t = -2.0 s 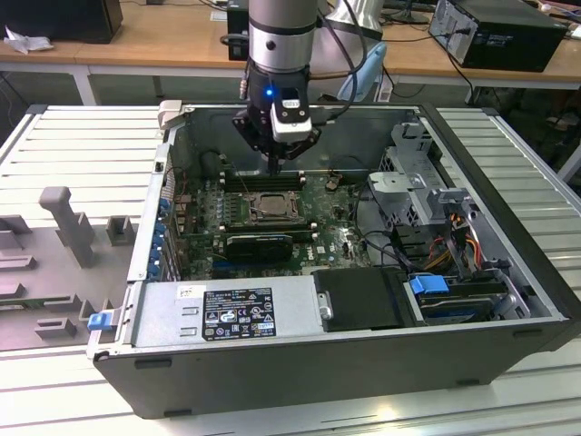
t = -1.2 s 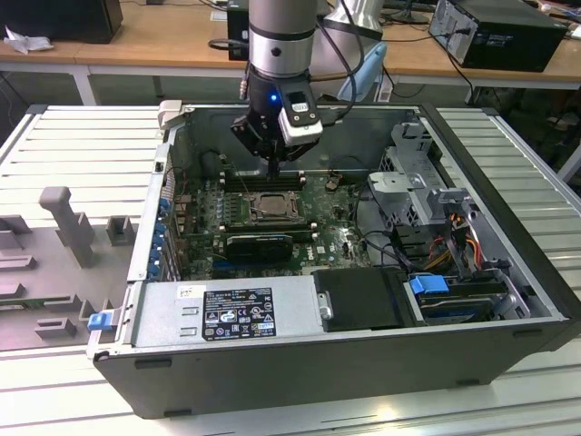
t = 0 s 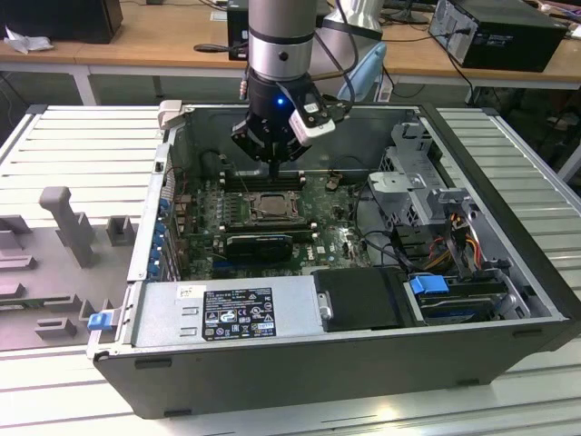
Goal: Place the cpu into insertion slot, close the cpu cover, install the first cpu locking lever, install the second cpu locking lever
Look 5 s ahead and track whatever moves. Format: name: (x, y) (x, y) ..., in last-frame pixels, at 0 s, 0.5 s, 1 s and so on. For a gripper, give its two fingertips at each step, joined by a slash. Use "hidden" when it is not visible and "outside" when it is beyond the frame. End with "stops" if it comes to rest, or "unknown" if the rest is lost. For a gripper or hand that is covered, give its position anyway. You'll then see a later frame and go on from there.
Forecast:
metal CPU locking lever: (241, 179) (241, 179) (242, 179) (243, 179) (245, 178) (246, 178) (248, 178) (262, 183) (268, 185) stops
gripper: (273, 179)/(273, 179) (265, 181)/(265, 181) (245, 183)/(244, 183) (227, 180)/(226, 180) (225, 175)/(224, 175) (228, 172)/(227, 172) (242, 173)/(242, 173) (254, 174)/(254, 174) (262, 171)/(262, 171) (262, 171)/(262, 171) (266, 174)/(266, 174)

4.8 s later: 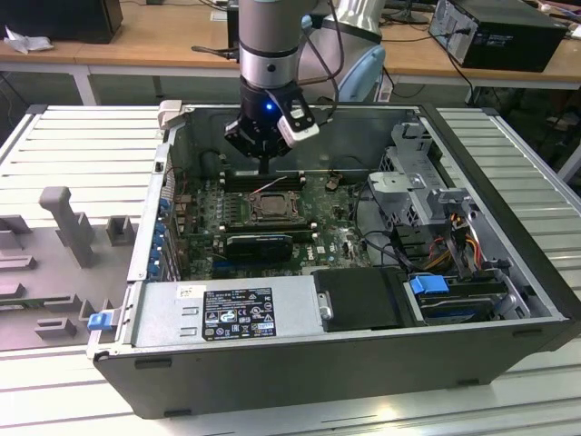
gripper: (264, 173)/(264, 173) (270, 176)/(269, 176) (272, 179)/(272, 179) (277, 181)/(276, 181) (279, 184)/(279, 184) (280, 186)/(280, 186) stops

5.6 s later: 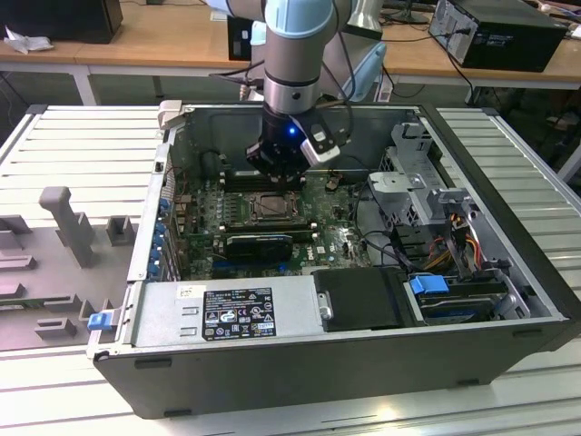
gripper: (281, 191)/(280, 191) (280, 191)/(280, 191) (280, 190)/(280, 190) (281, 185)/(280, 185) (281, 186)/(281, 186) (281, 187)/(281, 187) (281, 189)/(281, 189) (282, 190)/(281, 190) (282, 182)/(282, 182) (283, 179)/(282, 179) (283, 192)/(283, 192)

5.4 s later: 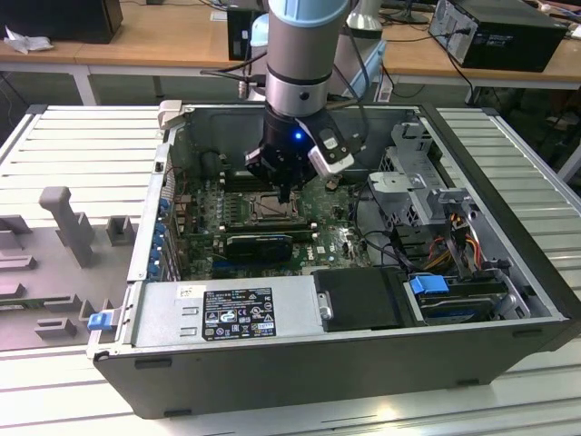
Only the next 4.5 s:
gripper: (284, 200)/(283, 200) (283, 199)/(283, 199) (283, 208)/(283, 208) (274, 209)/(274, 209) (270, 211)/(270, 211) (267, 215)/(266, 215) (258, 217)/(257, 217) (252, 217)/(251, 217) (251, 219)/(250, 220) (249, 221)/(248, 221)

